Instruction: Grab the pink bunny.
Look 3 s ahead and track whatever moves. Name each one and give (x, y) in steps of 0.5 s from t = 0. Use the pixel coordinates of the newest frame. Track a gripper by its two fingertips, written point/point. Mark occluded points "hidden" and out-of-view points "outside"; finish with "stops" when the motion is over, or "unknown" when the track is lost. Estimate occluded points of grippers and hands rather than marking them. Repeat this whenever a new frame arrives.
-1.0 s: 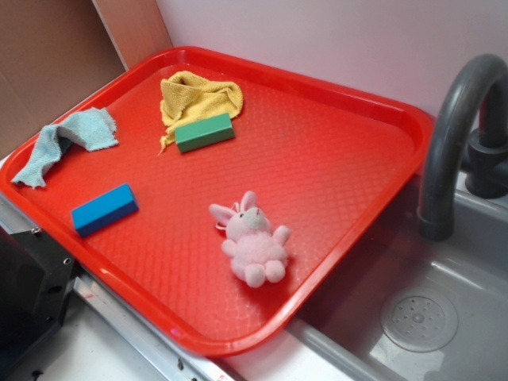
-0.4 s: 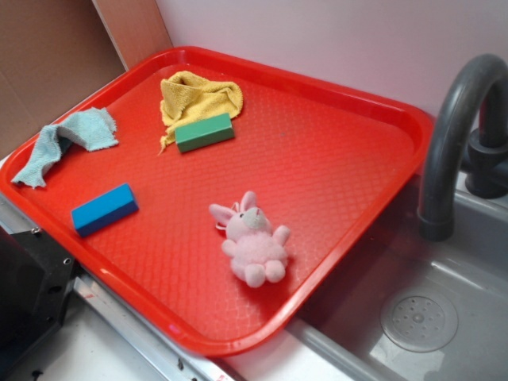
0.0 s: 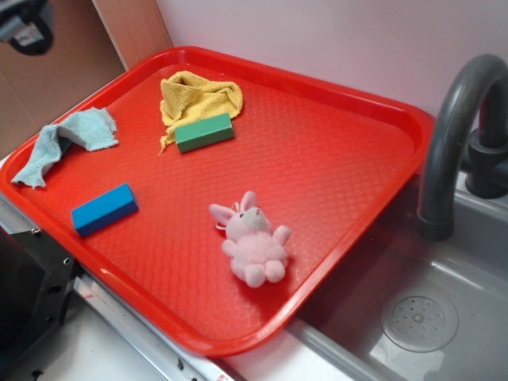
pink plush bunny: (254, 242) (254, 242) (254, 242) (254, 242) (248, 227) (241, 208) (234, 189)
robot's right gripper: outside/(58, 39) (198, 29)/(155, 89) (263, 147)/(187, 184) (295, 242)/(215, 255) (304, 269)/(230, 281) (295, 273)/(248, 281) (247, 198)/(211, 211)

